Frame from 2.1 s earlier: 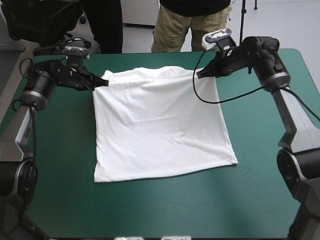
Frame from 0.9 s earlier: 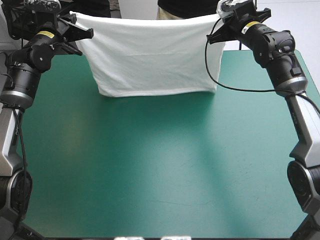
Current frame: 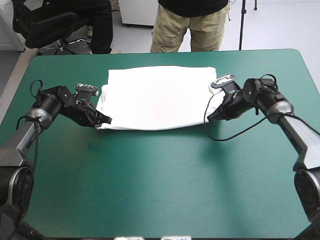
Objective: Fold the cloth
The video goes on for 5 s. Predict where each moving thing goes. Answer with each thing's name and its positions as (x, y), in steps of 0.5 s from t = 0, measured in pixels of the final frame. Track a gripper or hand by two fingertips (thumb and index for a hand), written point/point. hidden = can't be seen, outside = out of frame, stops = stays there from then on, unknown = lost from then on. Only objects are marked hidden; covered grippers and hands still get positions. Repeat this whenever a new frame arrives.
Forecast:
white cloth: (159, 98) (163, 119) (164, 129) stops
left gripper: (99, 127)/(101, 125) (95, 150)/(97, 149) (96, 164)/(99, 161) (95, 160)/(104, 153) (97, 142)/(105, 131) (98, 135)/(106, 122) (98, 137)/(105, 123) (97, 137)/(104, 124) (91, 140)/(98, 127) (82, 143)/(89, 131) (84, 145)/(90, 134)
right gripper: (218, 120)/(217, 118) (225, 150)/(223, 148) (230, 165)/(227, 161) (239, 162)/(231, 150) (244, 141)/(236, 129) (236, 128)/(231, 117) (233, 124)/(230, 120) (223, 124)/(221, 121) (217, 122)/(213, 117) (212, 119)/(205, 110) (210, 119)/(202, 107)

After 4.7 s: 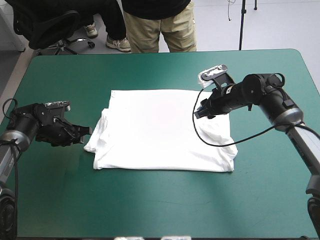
left gripper: (79, 144)/(86, 133) (87, 145)/(94, 134) (92, 146)/(95, 142) (95, 131)/(97, 128) (118, 146)/(121, 144) (118, 148)/(127, 147) (100, 154)/(110, 150) (100, 161)/(106, 158) (103, 167)/(106, 166) stops
right gripper: (210, 119)/(202, 107) (210, 119)/(202, 107) (210, 119)/(202, 107) (210, 119)/(202, 108) (211, 121)/(202, 110) (217, 121)/(206, 109) (236, 148)/(225, 136) (238, 161)/(230, 148) (238, 171)/(231, 158) (236, 176)/(231, 167) (232, 173)/(230, 171)

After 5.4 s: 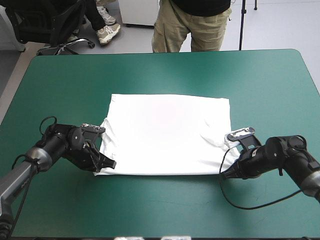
white cloth: (167, 136) (169, 132) (170, 128) (170, 124) (170, 123) (169, 121) stops
left gripper: (98, 173)/(100, 170) (98, 152)/(100, 150) (104, 132)/(106, 130) (114, 111)/(116, 109) (119, 104)/(121, 102) (119, 96)/(127, 90) (134, 107)/(144, 104) (152, 121)/(160, 121) (158, 125)/(162, 123) (158, 125)/(161, 123) (140, 115)/(143, 113)
right gripper: (235, 175)/(233, 173) (238, 163)/(236, 161) (237, 144)/(235, 142) (233, 121)/(231, 119) (233, 116)/(231, 114) (246, 108)/(239, 101) (250, 120)/(244, 109) (242, 127)/(235, 119) (230, 134)/(227, 126) (225, 124)/(223, 121) (218, 121)/(216, 119)

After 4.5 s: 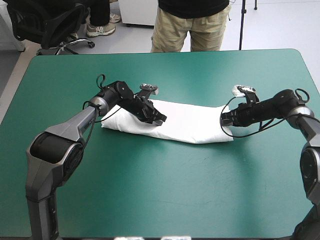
white cloth: (169, 121) (168, 120) (168, 120) (169, 121) (170, 122) (170, 122) (170, 122) (170, 122) (168, 121) (155, 118) (144, 116)
left gripper: (158, 125)/(162, 123) (141, 115)/(143, 113) (123, 105)/(125, 103) (115, 101)/(118, 98) (117, 102)/(119, 100) (118, 106)/(121, 104) (118, 106)/(121, 104) (118, 106)/(121, 104) (105, 103)/(107, 101) (71, 110)/(74, 107) (54, 116)/(57, 113)
right gripper: (225, 124)/(223, 121) (218, 121)/(216, 119) (210, 118)/(208, 117) (219, 128)/(216, 126) (231, 139)/(226, 137) (231, 135)/(224, 132) (230, 130)/(227, 126) (228, 127)/(225, 124) (219, 124)/(217, 122) (181, 108)/(179, 107) (142, 104)/(140, 103)

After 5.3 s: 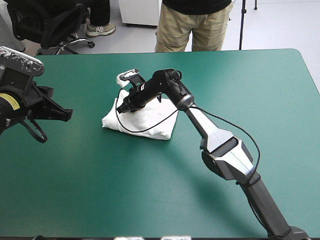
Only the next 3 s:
white cloth: (141, 116) (141, 116) (141, 116) (141, 116) (159, 117) (202, 119) (244, 121)
left gripper: (55, 117)/(58, 113) (57, 120)/(59, 117) (58, 123)/(61, 120) (60, 125)/(62, 121) (61, 125)/(63, 122) stops
right gripper: (127, 112)/(126, 110) (148, 115)/(144, 110) (169, 119)/(162, 110) (172, 125)/(167, 120) (189, 129)/(187, 127) (233, 131)/(231, 128) (278, 132)/(276, 130)
human hand: outside outside (173, 14)/(165, 16) (171, 7)/(165, 10) (171, 5)/(166, 9) (175, 11)/(169, 19) (179, 17)/(171, 28)

